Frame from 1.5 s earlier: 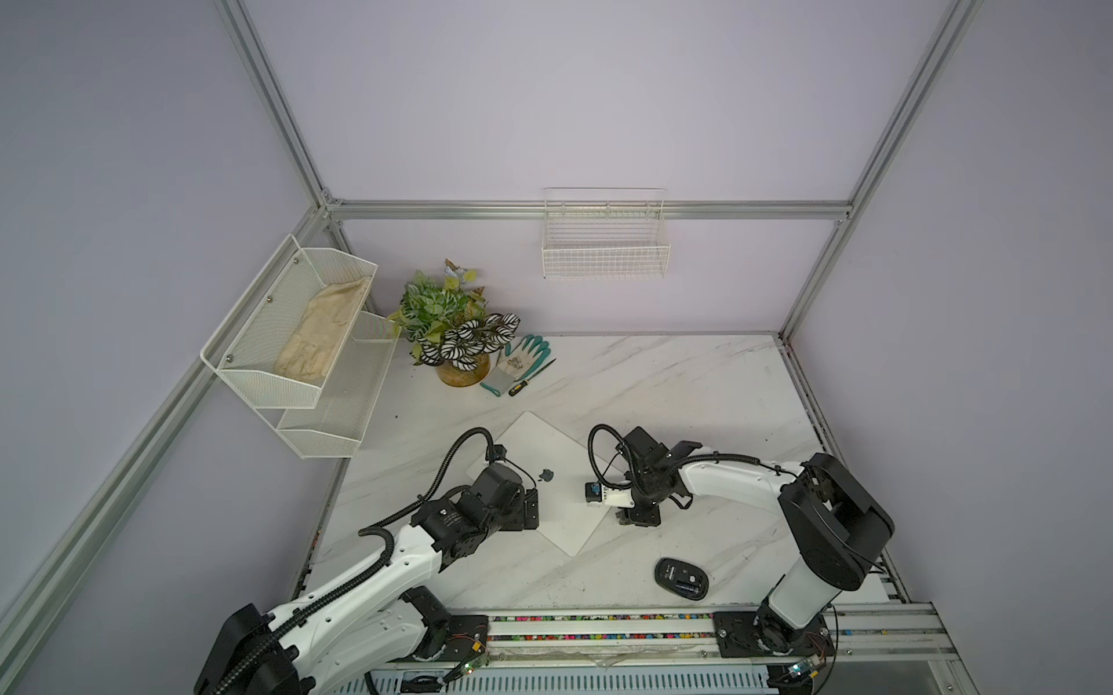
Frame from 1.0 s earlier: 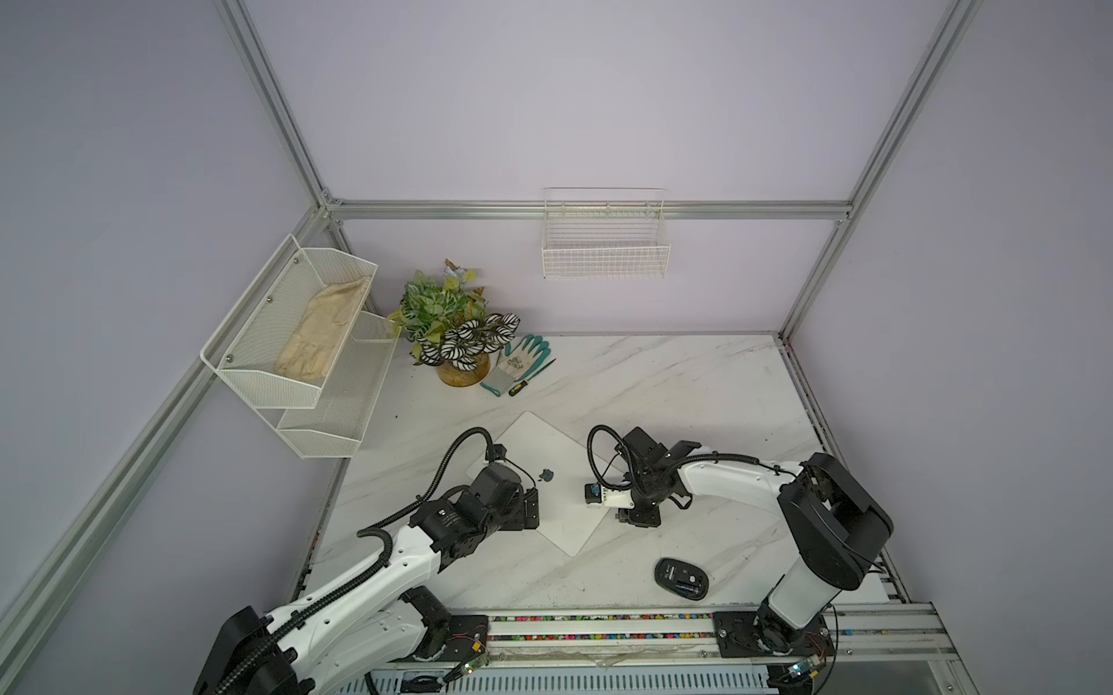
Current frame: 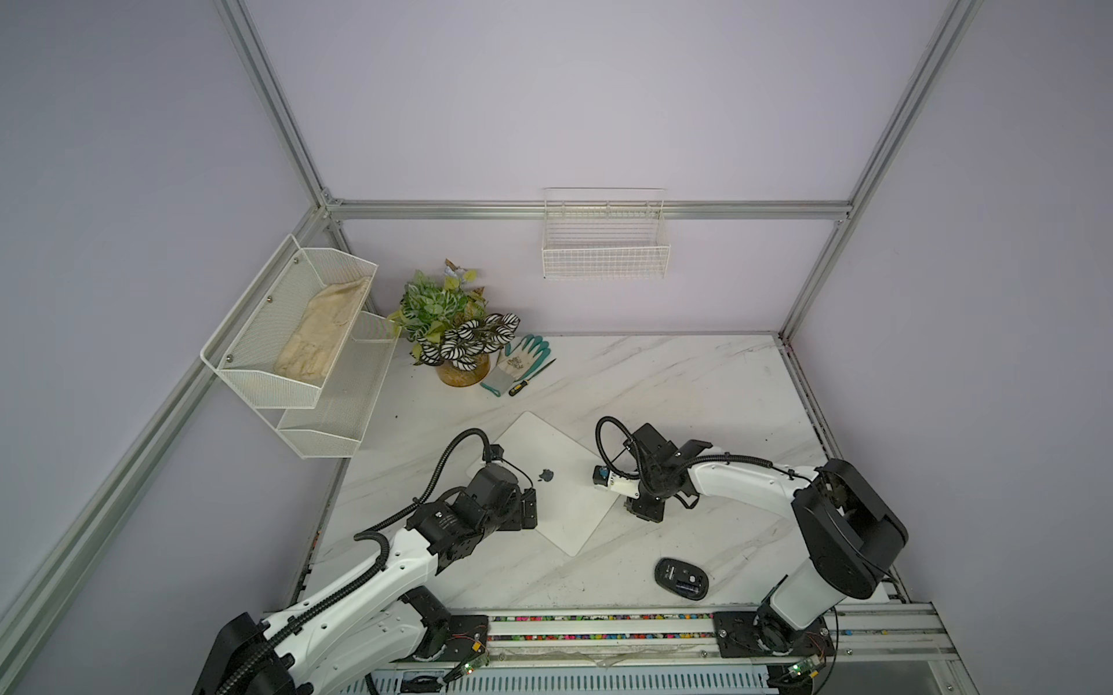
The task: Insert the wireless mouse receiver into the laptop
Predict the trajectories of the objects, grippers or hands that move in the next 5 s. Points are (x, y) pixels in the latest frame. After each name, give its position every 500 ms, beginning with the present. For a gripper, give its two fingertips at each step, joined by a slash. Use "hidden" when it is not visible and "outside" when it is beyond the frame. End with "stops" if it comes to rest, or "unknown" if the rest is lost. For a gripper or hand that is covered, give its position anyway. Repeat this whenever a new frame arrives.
robot's right gripper: (629, 510)/(630, 504) (625, 502)/(627, 497) (624, 504)/(625, 499) (622, 502)/(624, 497) (623, 499)/(625, 494) (620, 494)/(622, 489) (617, 489)/(620, 484) (614, 488)/(620, 479) (623, 468)/(630, 462) (628, 506)/(630, 505) (615, 484)/(617, 484)

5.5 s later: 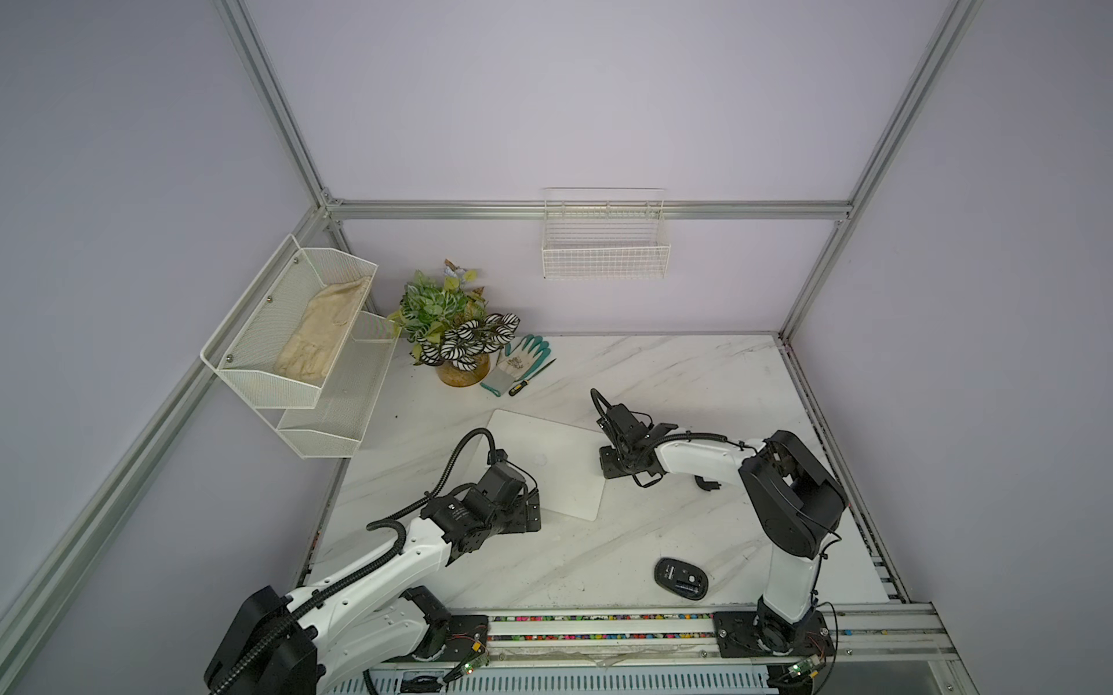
robot's left gripper: (494, 511)/(538, 508) (494, 510)/(538, 507) (507, 502)/(550, 508) (613, 543)/(618, 603) (659, 549)/(646, 602) (675, 552)/(663, 598) (675, 565)/(665, 602) (684, 559)/(678, 600) (686, 560)/(681, 600) (682, 565)/(679, 597) (676, 562)/(676, 592)
robot's right gripper: (611, 464)/(614, 463) (631, 453)/(635, 453) (625, 453)/(644, 454) (716, 386)/(745, 414) (710, 400)/(728, 433) (709, 402)/(726, 434) (707, 406)/(725, 438) (705, 410)/(723, 441) (706, 410)/(724, 441) (706, 410)/(725, 441) (714, 418)/(733, 442)

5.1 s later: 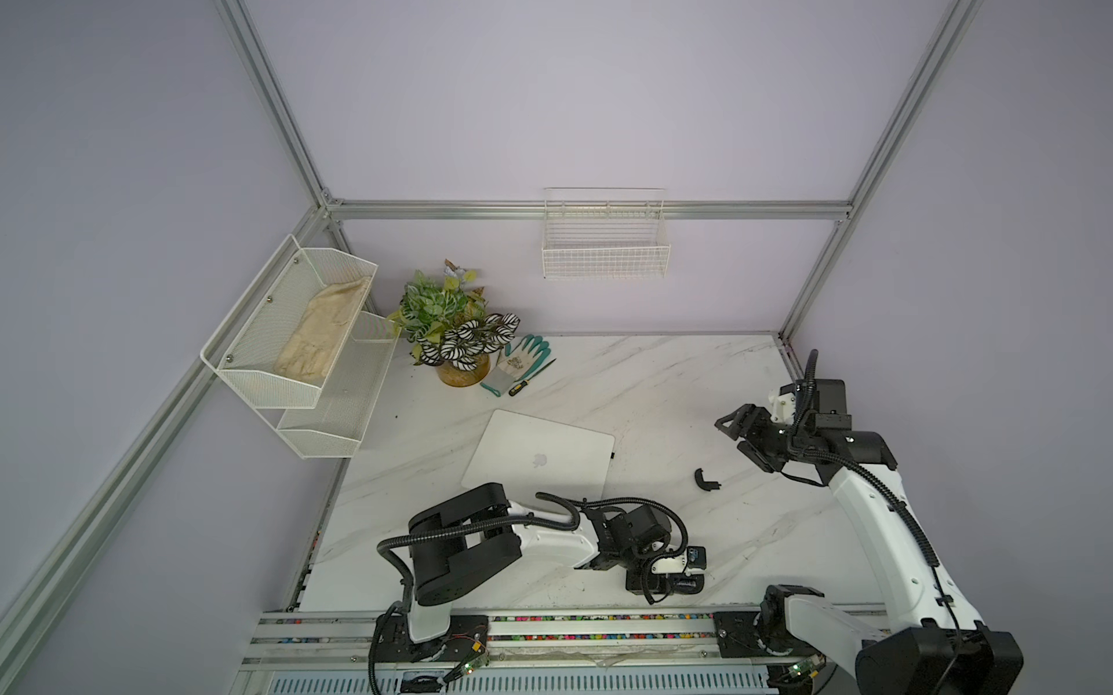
black wireless mouse: (676, 579) (656, 570) (638, 572) (637, 570) (635, 569) (633, 568) (626, 550) (620, 532) (623, 524) (631, 523) (633, 523)
black battery cover: (704, 481) (704, 481) (704, 481) (704, 481) (705, 482) (706, 483) (685, 485) (664, 487) (653, 495) (649, 505) (647, 510)
robot's left gripper: (671, 563)/(671, 592) (647, 553)/(648, 585) (628, 557)/(631, 589) (626, 555)/(629, 587) (625, 552)/(629, 584) (622, 550)/(627, 582) (618, 540)/(625, 571) (603, 514)/(614, 541) (613, 516)/(623, 543) stops
robot's right gripper: (717, 423)/(737, 444) (682, 466)/(705, 475) (687, 473)/(705, 477) (686, 477)/(700, 479) (691, 480)/(700, 481) (694, 479)/(697, 479) (683, 453)/(686, 454) (663, 459)/(664, 460) (658, 498)/(658, 499) stops

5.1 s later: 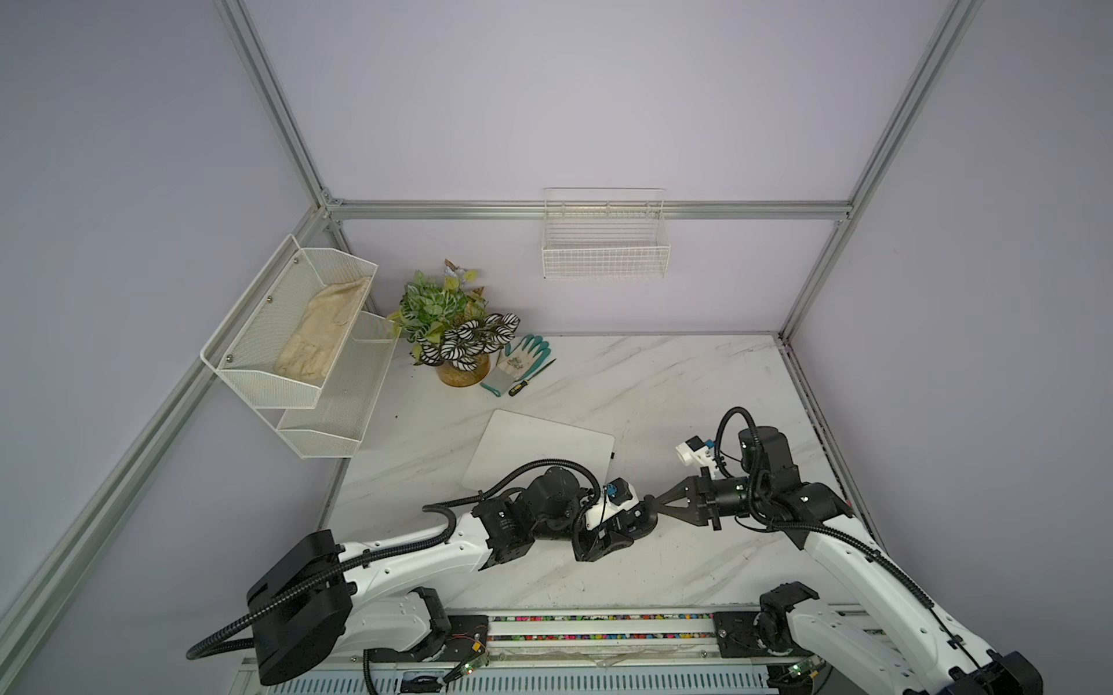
robot's right gripper: (654, 506)/(654, 507) (653, 506)/(654, 509) (652, 505)/(656, 511) (652, 493)/(658, 501) (658, 488)/(677, 500) (645, 498)/(665, 508) (639, 504)/(654, 513) (641, 504)/(654, 511) (642, 503)/(654, 509) (642, 502)/(656, 510) (642, 489)/(661, 499)

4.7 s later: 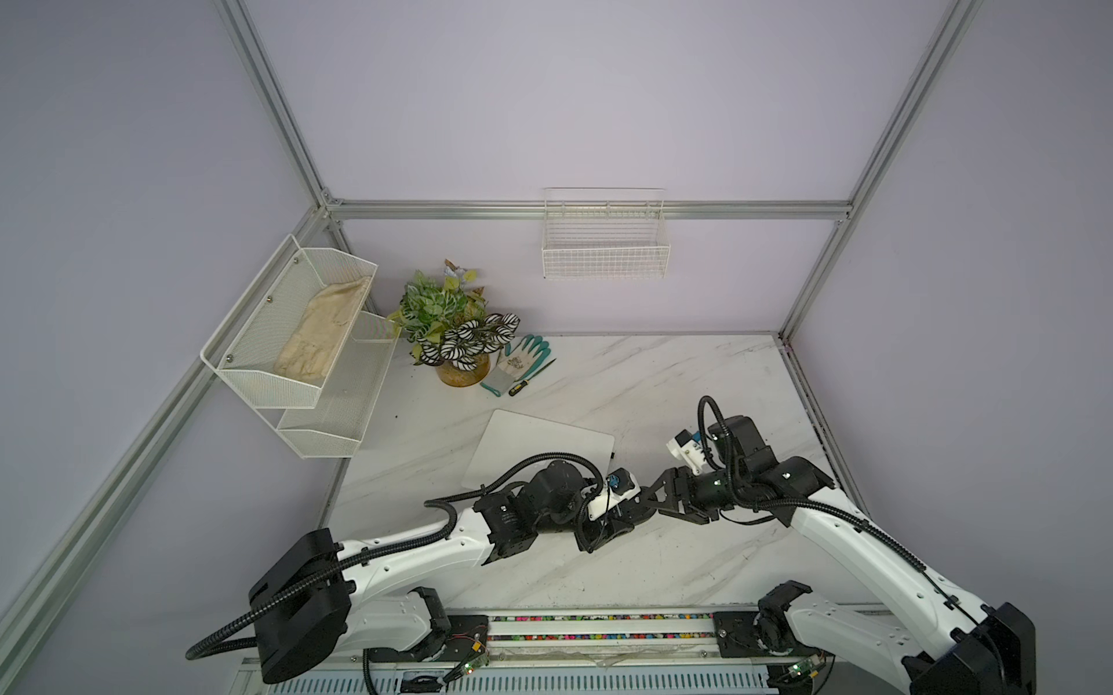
black wireless mouse: (635, 509) (635, 507) (635, 506) (636, 505) (637, 504) (638, 504) (638, 504) (640, 493) (640, 471) (639, 466) (627, 474)
robot's left gripper: (620, 500)/(631, 527) (620, 498)/(631, 525) (621, 496)/(632, 523) (620, 497)/(631, 524) (623, 493)/(634, 520) (626, 493)/(637, 520) (628, 492)/(638, 520) (627, 491)/(639, 521) (576, 467)/(606, 514) (530, 470)/(566, 511) (531, 471)/(568, 510)
robot's right gripper: (640, 502)/(658, 511) (656, 475)/(668, 479) (665, 475)/(666, 475) (639, 494)/(640, 494) (635, 468)/(662, 475) (636, 491)/(667, 501) (629, 488)/(645, 496) (629, 488)/(640, 493) (632, 462)/(646, 460) (630, 466)/(641, 455) (624, 483)/(634, 471)

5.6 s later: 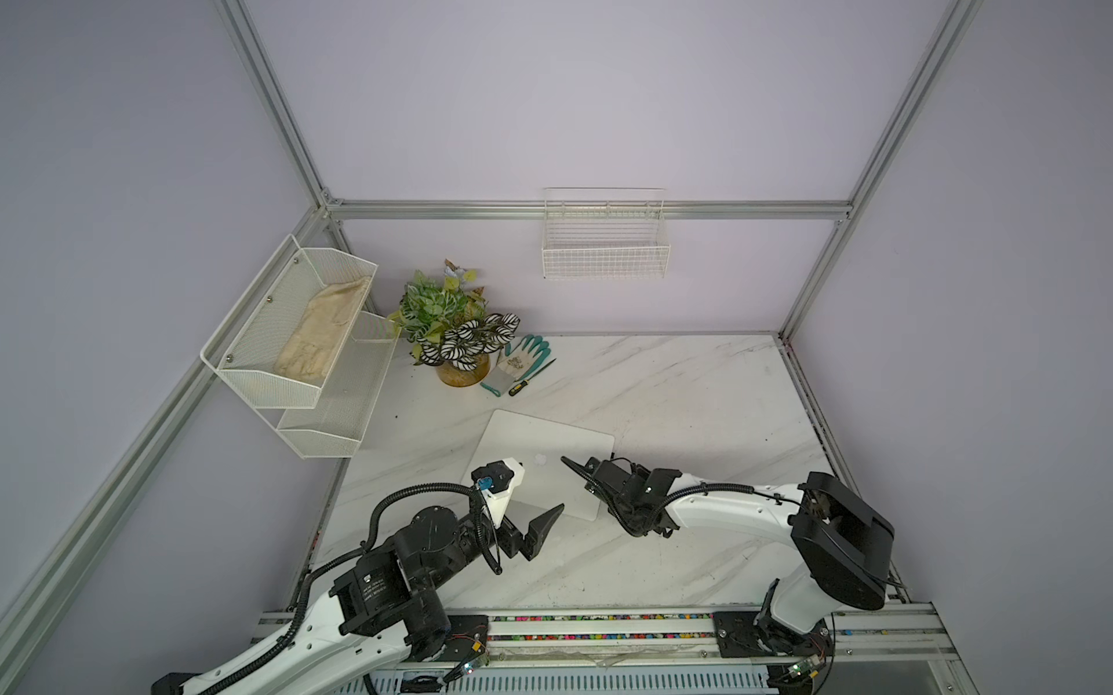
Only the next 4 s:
black wireless mouse: (612, 485) (612, 483) (643, 488) stops
robot's left gripper: (526, 468)/(564, 506) (521, 467)/(560, 506) (529, 467)/(567, 506) (528, 468)/(566, 507) (529, 468)/(567, 506) (516, 451)/(559, 482) (410, 424)/(459, 418) (405, 440)/(450, 432) (426, 429)/(467, 427)
robot's right gripper: (625, 503)/(642, 479) (607, 483)/(647, 462) (637, 484)/(676, 502) (628, 492)/(660, 506) (630, 492)/(656, 496) (625, 490)/(665, 490) (687, 408)/(733, 405) (702, 426)/(743, 428) (699, 411)/(737, 411)

